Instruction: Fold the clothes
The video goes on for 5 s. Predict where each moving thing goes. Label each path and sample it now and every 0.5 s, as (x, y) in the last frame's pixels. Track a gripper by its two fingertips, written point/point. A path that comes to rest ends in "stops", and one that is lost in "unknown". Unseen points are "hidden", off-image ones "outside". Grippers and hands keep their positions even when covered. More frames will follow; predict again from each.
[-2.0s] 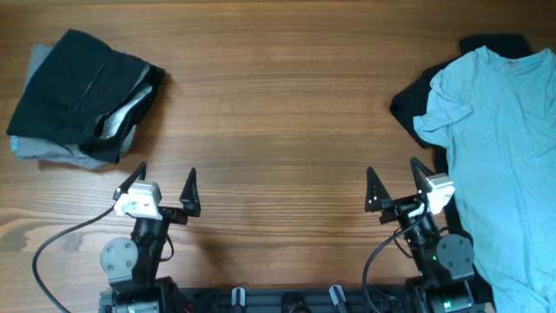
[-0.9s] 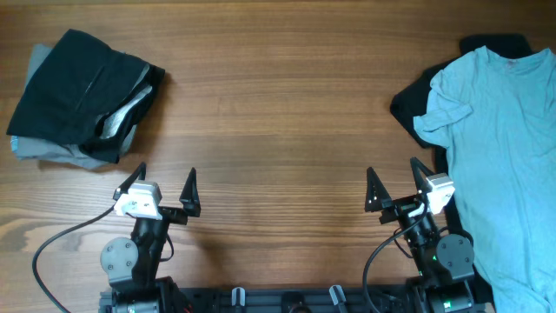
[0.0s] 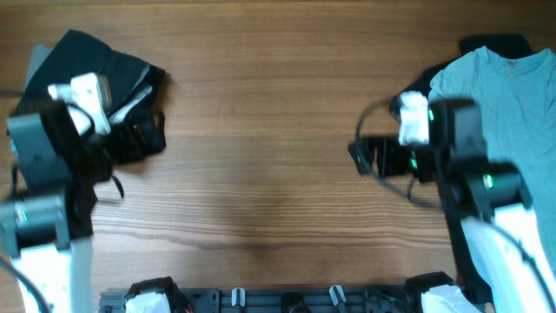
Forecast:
light blue t-shirt: (506, 167) (506, 167) (506, 167) (507, 169) (466, 175) (334, 196) (337, 197) (315, 184) (271, 158) stops
robot's left gripper: (112, 124)/(160, 114) (125, 115)/(169, 102) (125, 114)/(169, 101) (126, 113)/(170, 101) (119, 107)/(165, 96) (129, 99)/(176, 98) (272, 100)/(296, 118) (237, 104)/(237, 104) (200, 96)/(216, 95) (259, 101)/(270, 104) (275, 88)/(276, 88)
robot's right gripper: (349, 141)/(390, 139) (435, 73)/(464, 89) (442, 100)/(463, 114) (472, 63)/(472, 63) (279, 83)/(282, 81) (261, 127)/(305, 102) (352, 96)/(400, 97) (346, 102)/(393, 105) (379, 99)/(405, 109) (394, 113)/(397, 114) (429, 101)/(441, 108)

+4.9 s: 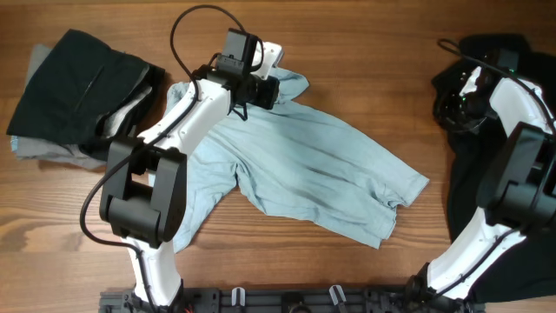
light blue t-shirt: (273, 158) (261, 149) (253, 143) (267, 134) (308, 109) (316, 104) (316, 104) (307, 108) (297, 111) (297, 111) (298, 117)
robot's left gripper: (274, 89)/(277, 91) (248, 74)/(248, 74) (184, 44)/(197, 40) (147, 52)/(175, 47) (146, 65)/(178, 59) (182, 126)/(206, 123) (175, 135)/(196, 133) (177, 149)/(178, 149) (155, 149)/(155, 149) stops
robot's right gripper: (432, 116)/(441, 122) (398, 95)/(418, 102) (370, 124)/(397, 131) (378, 113)/(378, 113) outside/(501, 11) (407, 64)/(441, 84) (384, 111)/(420, 129) (397, 118)/(434, 137) (397, 158)/(424, 173) (417, 174)/(418, 175) (429, 190)/(429, 190)

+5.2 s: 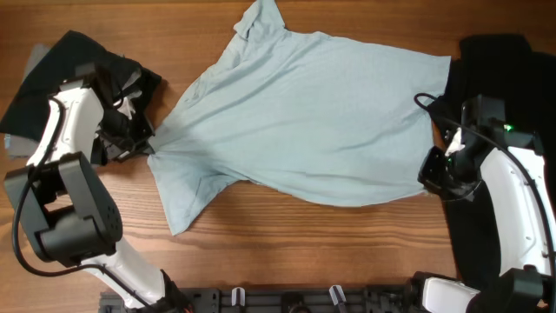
light blue t-shirt: (300, 121) (298, 127) (299, 128) (300, 128) (297, 127) (294, 126) (294, 126) (295, 126) (314, 137) stops
robot's left gripper: (153, 152)/(153, 152) (146, 158)/(146, 158) (178, 140)/(190, 137) (192, 96)/(192, 96) (204, 90)/(204, 90) (181, 74)/(182, 74) (160, 117)/(162, 116) (155, 136)/(173, 128) (172, 132)/(193, 125) (205, 116)/(218, 115) (216, 116)/(216, 116)
robot's right gripper: (425, 186)/(426, 186) (399, 189)/(432, 216) (397, 132)/(421, 150) (401, 142)/(401, 142) (394, 156)/(395, 157) (395, 144)/(401, 148) (402, 141)/(410, 146) (405, 179)/(407, 182) (433, 171)/(446, 189) (442, 144)/(460, 162) (442, 144)/(460, 162)

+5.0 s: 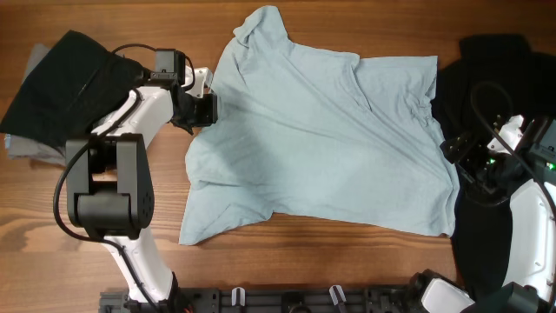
light blue t-shirt: (314, 137) (311, 135) (310, 135) (310, 135) (312, 135) (308, 134) (301, 133) (297, 133) stops
robot's left gripper: (216, 116)/(216, 116) (165, 121)/(193, 116) (169, 138)/(179, 133) (169, 134)/(183, 128) (193, 139)/(193, 139) (215, 153)/(216, 153) (142, 146)/(167, 130) (159, 126)/(172, 118) (169, 101)/(169, 101) (183, 117)/(184, 116) (165, 90)/(181, 84)
robot's right gripper: (442, 144)/(460, 162) (441, 145)/(459, 163) (439, 148)/(458, 168) (439, 148)/(458, 168) (439, 148)/(458, 168) (439, 148)/(458, 168) (439, 148)/(458, 168) (433, 155)/(451, 175) (438, 146)/(456, 166) (439, 144)/(457, 164) (440, 141)/(459, 162)

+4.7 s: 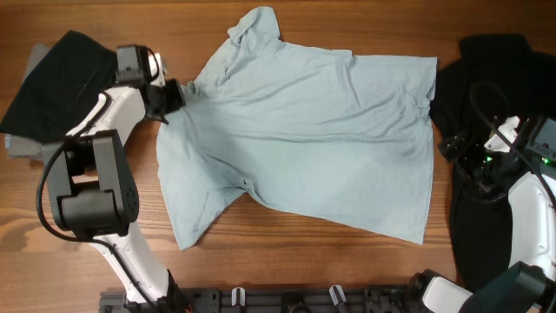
light blue t-shirt: (296, 132) (295, 131) (295, 130) (292, 131) (285, 132) (281, 133) (280, 133) (272, 126) (255, 109) (245, 101) (256, 114)
robot's left gripper: (179, 100)/(179, 99) (160, 111)/(183, 103) (150, 124)/(169, 117) (163, 131)/(163, 131) (138, 140)/(138, 140) (129, 134)/(130, 134) (130, 133)/(130, 132) (130, 132)/(130, 132) (100, 98)/(100, 98) outside outside
robot's right gripper: (439, 144)/(457, 164) (440, 142)/(458, 163) (439, 143)/(458, 164) (440, 144)/(458, 164) (414, 157)/(434, 173) (400, 176)/(412, 181) (396, 173)/(404, 177) (398, 179)/(398, 179) (435, 123)/(436, 123) (533, 55)/(533, 55) outside

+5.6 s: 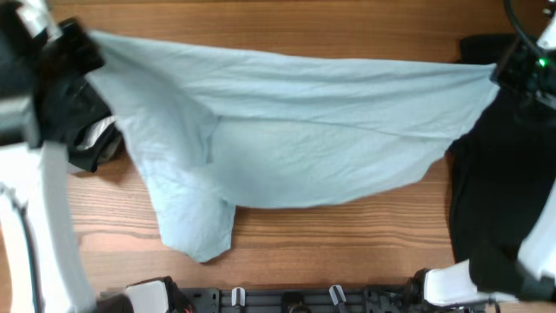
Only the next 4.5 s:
light blue t-shirt: (269, 130) (296, 129) (322, 127) (323, 130) (323, 129) (320, 127) (302, 118) (297, 113) (302, 103) (297, 98)
robot's left gripper: (86, 31)/(86, 31) (158, 37)/(190, 30) (99, 38)/(149, 25) (177, 50)/(211, 47) (225, 57)/(250, 62) (220, 61)/(220, 61) (170, 49)/(170, 49) (160, 57)/(160, 57) stops
robot's right gripper: (496, 64)/(498, 65) (429, 37)/(457, 55) (494, 34)/(534, 62) (489, 37)/(529, 63) (488, 38)/(528, 65) (487, 40)/(527, 67) (467, 48)/(505, 70) (476, 34)/(510, 55) (480, 2)/(474, 43) outside/(478, 21)

